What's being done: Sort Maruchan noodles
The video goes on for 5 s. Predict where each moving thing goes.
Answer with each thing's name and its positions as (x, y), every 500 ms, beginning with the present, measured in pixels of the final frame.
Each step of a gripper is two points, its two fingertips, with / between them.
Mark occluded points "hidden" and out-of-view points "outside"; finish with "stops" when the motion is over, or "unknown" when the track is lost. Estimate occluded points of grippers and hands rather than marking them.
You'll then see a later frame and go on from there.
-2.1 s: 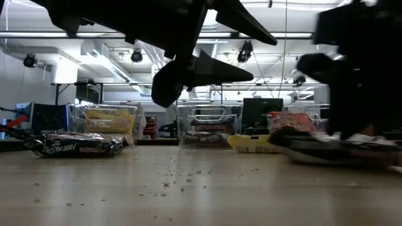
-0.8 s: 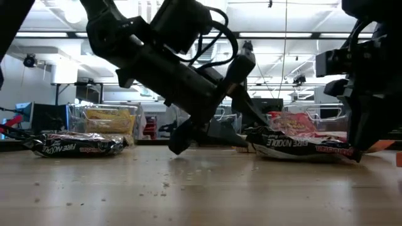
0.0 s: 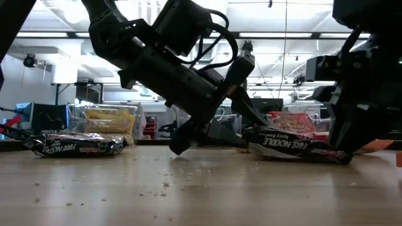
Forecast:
black Fire Noodle packet: (296, 146) (288, 147) (285, 148) (283, 145) (288, 137) (289, 132) (315, 117) (322, 117) (336, 97) (340, 92) (341, 91)
robot's left gripper: (248, 146)/(266, 128) (251, 147)/(269, 129) (238, 156)/(258, 138) (244, 149)/(263, 132) (256, 136)/(268, 123) (258, 136)/(269, 124) (292, 94)/(301, 82) (296, 95)/(305, 84) (310, 71)/(319, 60) (316, 62)/(325, 51) (314, 63)/(324, 52)
robot's right gripper: (339, 163)/(334, 160) (329, 164)/(324, 160) (329, 181)/(324, 176) (327, 184)/(322, 180) (326, 153)/(320, 150) (348, 99)/(331, 104) (338, 46)/(324, 62) (348, 72)/(330, 88) (343, 53)/(323, 73) (343, 63)/(324, 80) (338, 66)/(326, 77)

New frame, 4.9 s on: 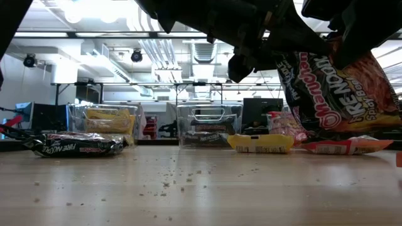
black Fire Noodle packet: (340, 90) (343, 97) (349, 108) (311, 89) (276, 66) (258, 39) (252, 22) (252, 13) (255, 10) stops
robot's left gripper: (315, 62)/(325, 51) (305, 69)/(318, 56) (284, 62)/(299, 52) (249, 80)/(262, 73) (239, 85)/(254, 81) (223, 55)/(235, 43) (224, 40)/(235, 30) (229, 32)/(240, 22) (231, 26)/(241, 17) (238, 14)/(245, 2) (237, 18)/(245, 7)
robot's right gripper: (338, 66)/(326, 77) (341, 70)/(329, 80) (354, 86)/(342, 94) (314, 84)/(309, 86) (277, 51)/(274, 52) (264, 44)/(263, 47) (267, 9)/(264, 15) (264, 2)/(260, 9) outside/(260, 6) outside/(262, 2) outside/(263, 2)

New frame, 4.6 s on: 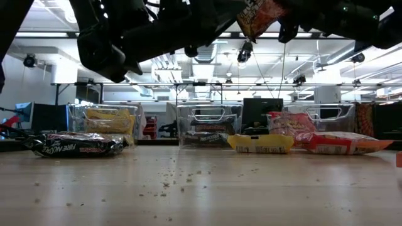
black Fire Noodle packet: (258, 8) (256, 12) (255, 16) (255, 21) (256, 26) (256, 31) (237, 61) (223, 93) (210, 98) (211, 100) (212, 109)
robot's left gripper: (237, 17)/(244, 5) (234, 25)/(243, 14) (239, 15)/(247, 5) (244, 13)/(251, 2) (246, 11)/(250, 7) (243, 27)/(247, 24) (230, 54)/(233, 52) (220, 86)/(223, 86) (208, 91)/(211, 91) (208, 92)/(210, 93) (211, 102)/(213, 103)
robot's right gripper: outside/(263, 2) outside/(263, 1) outside/(262, 5) (265, 3)/(260, 11) outside/(261, 9) (280, 9)/(272, 26) (278, 34)/(274, 46) (279, 39)/(275, 51) (278, 44)/(275, 54) stops

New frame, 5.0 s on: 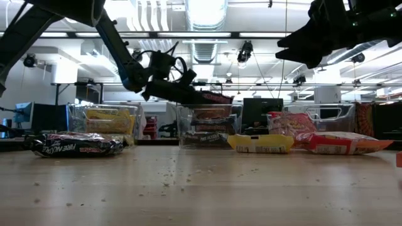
black Fire Noodle packet: (77, 144) (77, 144) (77, 144) (77, 144) (77, 144) (77, 144) (77, 144) (77, 144) (77, 144) (77, 144) (90, 145)
robot's left gripper: (211, 102)/(213, 103) (210, 103)/(212, 104) (208, 103)/(212, 104) (204, 106)/(209, 109) (208, 90)/(213, 91) (223, 77)/(223, 71) (261, 40)/(259, 24) (224, 105)/(235, 94) (112, 100)/(125, 96) (44, 102)/(62, 105) (54, 137)/(74, 136)
robot's right gripper: (277, 45)/(276, 55) (278, 47)/(276, 57) (278, 47)/(276, 57) (278, 48)/(276, 57) (276, 56)/(275, 64) (276, 59)/(276, 68) (289, 72)/(288, 88) (295, 82)/(294, 97) stops

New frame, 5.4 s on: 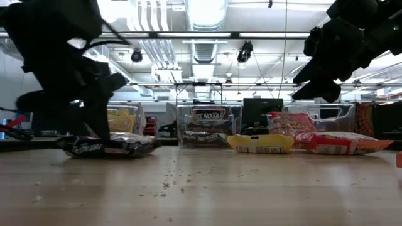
black Fire Noodle packet: (109, 146) (141, 149) (141, 149) (141, 149) (141, 149) (141, 149) (143, 149) (148, 149) (164, 148) (183, 146) (200, 145)
robot's left gripper: (86, 144)/(102, 143) (126, 140)/(131, 137) (116, 106)/(125, 101) (84, 112)/(101, 101) (96, 108)/(116, 91) (90, 134)/(114, 116) (82, 156)/(107, 140) (96, 161)/(119, 146) (114, 157)/(135, 146) (144, 154)/(163, 143) (163, 158)/(181, 149)
robot's right gripper: (295, 82)/(294, 97) (295, 82)/(294, 97) (295, 82)/(294, 97) (295, 82)/(294, 97) (294, 81)/(293, 96) (296, 84)/(289, 92) (294, 80)/(290, 92) (290, 76)/(289, 92) (293, 85)/(289, 101) (272, 78)/(266, 97) (265, 71)/(257, 89)

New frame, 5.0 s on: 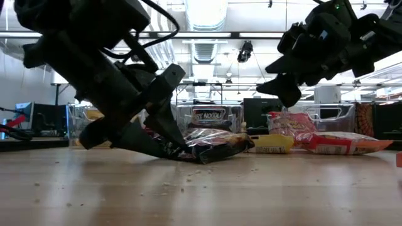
black Fire Noodle packet: (200, 145) (209, 144) (215, 144) (216, 144) (218, 143) (220, 141) (222, 139) (224, 135) (226, 129) (238, 117) (241, 70)
red-orange noodle packet: (347, 143) (347, 143) (347, 143) (344, 143) (339, 143) (333, 143) (329, 143) stops
robot's left gripper: (163, 158)/(181, 149) (178, 159)/(194, 151) (179, 160)/(195, 152) (180, 161)/(195, 154) (179, 164)/(194, 157) (180, 164)/(194, 158) (180, 164)/(193, 158) (184, 161)/(197, 154) (183, 149)/(195, 142) (190, 120)/(202, 111) (205, 86)/(217, 73)
robot's right gripper: (265, 71)/(257, 89) (261, 86)/(261, 105) (268, 91)/(274, 116) (264, 104)/(273, 128) (257, 120)/(270, 142) (251, 141)/(266, 156) (235, 126)/(248, 145) (233, 125)/(241, 140) (238, 122)/(243, 132) (253, 107)/(255, 117) (254, 67)/(251, 79)

